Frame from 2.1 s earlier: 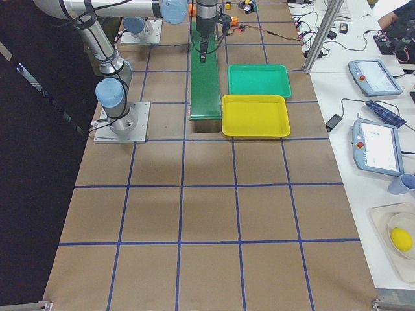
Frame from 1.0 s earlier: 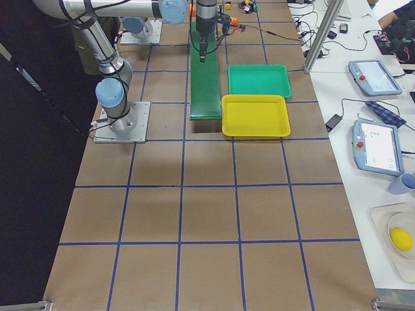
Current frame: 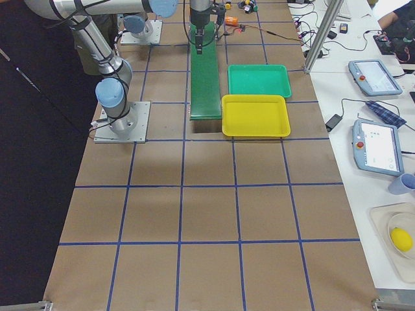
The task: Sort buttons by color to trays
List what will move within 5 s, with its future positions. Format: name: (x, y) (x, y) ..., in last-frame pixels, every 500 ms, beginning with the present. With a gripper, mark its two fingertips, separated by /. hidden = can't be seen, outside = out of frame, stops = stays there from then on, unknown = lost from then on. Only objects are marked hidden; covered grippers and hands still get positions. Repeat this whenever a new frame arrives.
orange cylinder with white print: (231, 21) (231, 21) (231, 21) (231, 21) (229, 17) (227, 12) (222, 13) (213, 19) (205, 26) (202, 29) (202, 32)
robot's left gripper: outside outside (238, 3)/(235, 10) (238, 15)/(234, 21) (236, 21)/(232, 26) (232, 15)/(229, 18) (222, 15)/(217, 17) (208, 23)/(201, 23) (206, 28)/(199, 29) (211, 22)/(199, 23) (213, 9)/(201, 11)

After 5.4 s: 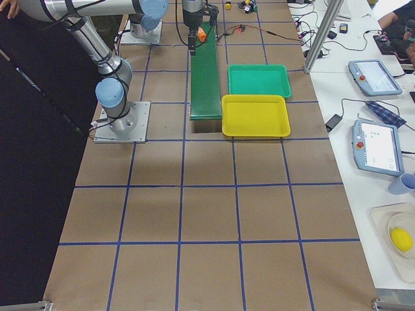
orange cylinder with white print: (201, 34) (201, 36) (202, 38) (202, 40) (202, 42) (202, 44) (202, 46) (203, 48) (203, 50) (203, 53) (204, 55)
robot's left gripper: (209, 4)/(198, 5) (205, 6)/(194, 7) (202, 11)/(191, 11) (200, 14)/(190, 14) (199, 14)/(193, 15) (206, 15)/(199, 16) (206, 24)/(199, 24) (203, 29)/(195, 29) (215, 14)/(202, 16) outside/(215, 2) outside

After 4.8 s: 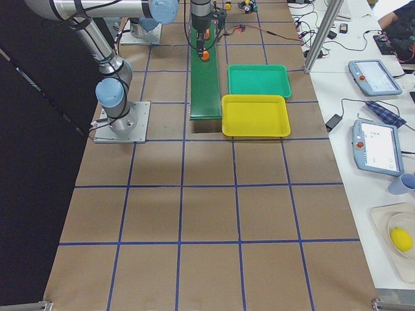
orange cylinder with white print: (204, 54) (204, 56) (204, 58) (204, 60) (204, 62) (204, 64) (204, 65) (204, 67) (204, 69) (204, 71) (204, 74)
plain orange cylinder: (206, 32) hidden (205, 37) (205, 38) (205, 40) (205, 42) (205, 43) (205, 45) (205, 47) (204, 49) (204, 51)
robot's left gripper: outside (238, 0)/outside (238, 5)/(227, 4) (237, 7)/(227, 6) (230, 6)/(225, 6) (222, 1)/(216, 1) (213, 10)/(208, 10) (208, 19)/(203, 19) (207, 25)/(201, 26) (214, 17)/(203, 20) outside/(220, 1)
robot's right gripper: (203, 43)/(201, 57) (202, 42)/(200, 56) (202, 47)/(199, 60) (202, 48)/(200, 61) (202, 48)/(199, 61) (202, 48)/(199, 61) (202, 48)/(199, 60) (201, 53)/(200, 60) (201, 49)/(199, 61) stops

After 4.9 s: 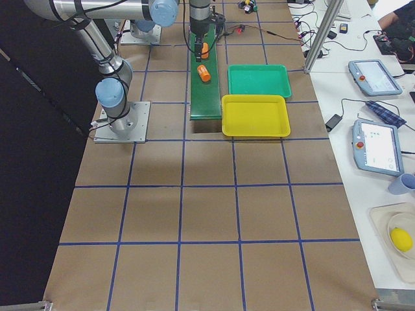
orange cylinder with white print: (204, 73) (204, 76) (204, 78) (204, 81) (204, 83) (204, 85) (204, 88) (204, 91) (204, 94) (204, 96) (205, 99)
plain orange cylinder: (204, 51) (204, 53) (204, 55) (204, 57) (204, 59) (204, 61) (205, 63) (205, 66) (205, 69) (205, 71) (205, 73)
yellow push button: hidden hidden (205, 36) (205, 37) (205, 39) (205, 40) (205, 43) (205, 45) (205, 47) (205, 49) (205, 51)
yellow push button: (243, 5) (243, 5) (243, 5) (243, 4) (242, 3) (238, 0) (223, 9) hidden hidden hidden (203, 37)
green push button: (248, 9) (248, 9) (248, 9) (248, 9) (246, 10) (239, 14) stops
robot's left gripper: outside/(218, 3) outside outside/(241, 2) (247, 4)/(242, 9) (246, 6)/(244, 8) (240, 2)/(238, 4) (224, 12)/(223, 15) (205, 26)/(205, 29) (203, 29)/(202, 33) (220, 10)/(220, 16) (239, 2)/(240, 9)

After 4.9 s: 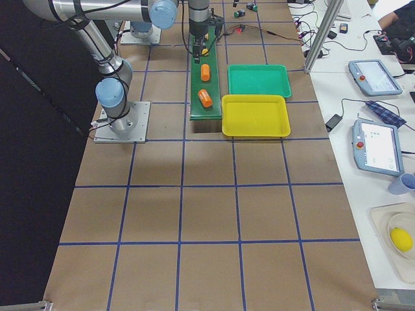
orange cylinder with white print: (205, 98) (205, 101) (205, 104) (206, 106) (206, 109) (206, 112) (213, 129) (217, 143) stops
plain orange cylinder: (205, 73) (205, 75) (205, 77) (206, 80) (206, 82) (206, 84) (206, 87) (206, 90) (206, 92) (206, 94) (206, 96)
yellow push button: (205, 51) (205, 53) (205, 55) (206, 57) (206, 59) (206, 61) (206, 63) (206, 66) (206, 68) (206, 70) (206, 72)
yellow push button: (203, 36) (203, 38) (203, 40) (203, 42) (203, 44) (202, 46) (202, 48) (202, 50) hidden hidden hidden
robot's left gripper: (238, 2)/(239, 9) (246, 9)/(248, 15) (244, 11)/(246, 17) (243, 14)/(244, 17) (233, 11)/(234, 13) (214, 20)/(214, 23) (208, 32)/(206, 36) (207, 31)/(206, 34) (211, 26)/(209, 32) (228, 6)/(226, 12) outside/(244, 4)
robot's right gripper: (200, 50)/(197, 63) (200, 51)/(196, 63) (200, 52)/(195, 64) (209, 56)/(204, 68) (211, 58)/(207, 70) (212, 58)/(206, 70) (213, 60)/(202, 70) (216, 59)/(203, 67) (219, 61)/(205, 68) (219, 68)/(205, 73) (222, 72)/(207, 76)

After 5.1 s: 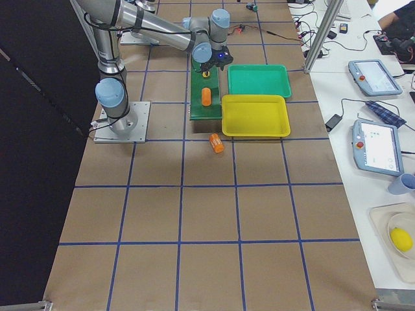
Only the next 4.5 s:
plain orange cylinder: (206, 97) (206, 100) (206, 103) (207, 105) (207, 108) (207, 111) (207, 121) (207, 128) stops
yellow push button: (206, 73) (206, 76) (209, 76) (212, 76) (229, 85) (252, 98) (259, 110) (260, 116) stops
yellow push button: hidden hidden hidden (202, 65) (202, 67) (202, 69) (202, 72) (202, 74) (203, 77) (203, 79)
green push button: (252, 7) (252, 7) (251, 7) (251, 8) (245, 8) (237, 8) (228, 14) (222, 19) hidden hidden
robot's left gripper: outside/(245, 4) (260, 0)/(254, 6) (257, 7)/(252, 12) (253, 9)/(249, 13) (250, 9)/(248, 10) (241, 9)/(239, 10) (222, 16)/(222, 19) (211, 29)/(211, 33) (206, 33)/(206, 36) (203, 33)/(203, 38)
robot's right gripper: (222, 71)/(207, 76) (218, 72)/(204, 76) (214, 75)/(201, 79) (212, 77)/(206, 78) (225, 74)/(219, 77) (250, 95)/(245, 98) (262, 103)/(252, 110) (244, 81)/(232, 91) (224, 69)/(220, 80) (216, 71)/(215, 82)

